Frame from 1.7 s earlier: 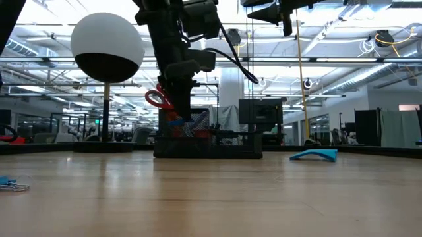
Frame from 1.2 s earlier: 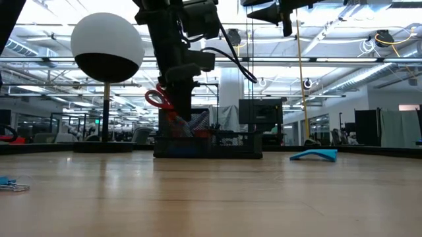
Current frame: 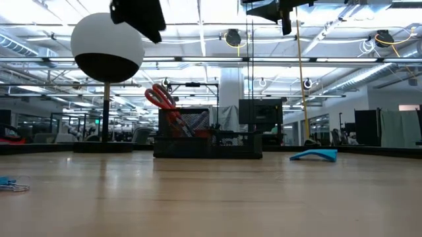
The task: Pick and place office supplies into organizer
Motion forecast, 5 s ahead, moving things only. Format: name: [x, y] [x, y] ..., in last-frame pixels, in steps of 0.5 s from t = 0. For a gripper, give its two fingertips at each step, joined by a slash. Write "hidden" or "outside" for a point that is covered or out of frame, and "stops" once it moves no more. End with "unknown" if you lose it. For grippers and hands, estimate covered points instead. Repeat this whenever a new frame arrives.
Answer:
robot's left gripper: [159, 42]/[163, 30] outside [36, 19]/outside [28, 95]/outside [39, 122]/outside [39, 135]/outside [27, 151]/outside [19, 182]/outside [12, 188]/outside outside [15, 149]/[1, 148]

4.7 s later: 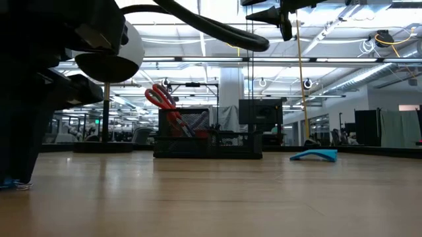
blue binder clip: [12, 184] hidden hidden hidden [178, 122] [180, 122] [179, 148] stops
robot's left gripper: outside [56, 119]/[46, 117] [135, 104]/[132, 104] [165, 114]/[165, 114] [177, 113]/[178, 113] [179, 114]/[179, 114] [186, 111]/[186, 112] [189, 98]/[192, 97] [202, 49]/[207, 41] [209, 43]/[214, 34] [209, 44]/[214, 34]
robot's right gripper: [243, 5]/[246, 16] [243, 2]/[245, 14] outside/[246, 8] outside/[246, 9] outside/[249, 10] [247, 6]/[250, 17] [249, 14]/[253, 25] [252, 25]/[256, 34] [287, 68]/[293, 75] [304, 93]/[313, 102] [316, 120]/[325, 131]

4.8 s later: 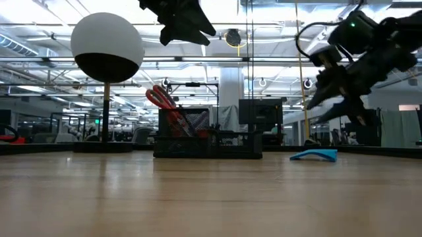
blue staple remover: [315, 155] [315, 155] [315, 155] [312, 155] [302, 155] [297, 155] [297, 155] [297, 155] [297, 155] [297, 155] [292, 155]
robot's right gripper: [307, 108]/[315, 120] [326, 134]/[335, 144] [328, 140]/[337, 149] [325, 147]/[334, 156] [317, 153]/[317, 154] [296, 129]/[296, 130] [293, 119]/[298, 130] [300, 127]/[309, 145] [309, 133]/[320, 151] [307, 140]/[319, 156] [298, 147]/[309, 161]

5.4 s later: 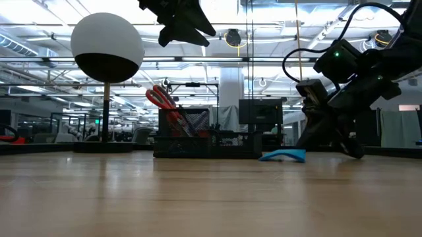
blue staple remover: [284, 155] [284, 155] [284, 155] [284, 155] [284, 155] [285, 155] [290, 155] [294, 155] stops
robot's left gripper: [208, 44]/[214, 34] [194, 41]/[192, 28] [255, 58]/[261, 39] [266, 79]/[276, 62] [277, 134]/[292, 123] [301, 140]/[317, 131] [276, 156]/[292, 153] [271, 156]/[285, 153] [274, 157]/[288, 154] stops
robot's right gripper: [309, 160]/[309, 161] [292, 140]/[293, 143] [291, 135]/[293, 139] [289, 129]/[296, 144] [291, 127]/[297, 144] [294, 135]/[300, 150] [294, 135]/[300, 150] [298, 140]/[304, 154] [304, 147]/[312, 160] [319, 162]/[327, 173] [316, 166]/[324, 178]

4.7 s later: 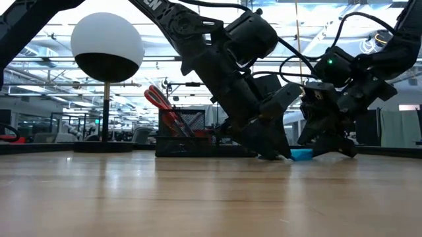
blue staple remover: [297, 155] [292, 148] [284, 138] [276, 128] [257, 123] [238, 118] [223, 118] [225, 130] [229, 141] [230, 147] [230, 147]
robot's left gripper: [274, 157]/[288, 154] [275, 156]/[289, 153] [278, 156]/[292, 152] [264, 82]/[276, 74] [216, 26]/[224, 18] [193, 3]/outside [185, 6]/outside [186, 5]/outside [186, 5]/outside [186, 5]/outside outside
robot's right gripper: [319, 163]/[327, 174] [311, 168]/[318, 178] [299, 160]/[299, 161] [277, 127]/[277, 127] [256, 98]/[256, 98] [238, 97]/[238, 98] [222, 118]/[222, 118] [223, 122]/[227, 132] [220, 98]/[225, 115] [222, 72]/[224, 89] [226, 38]/[223, 55]

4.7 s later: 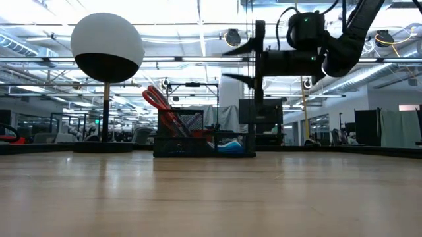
robot's right gripper: [222, 57]/[222, 74] [225, 42]/[223, 59] [229, 23]/[224, 41] outside outside outside outside outside outside outside outside

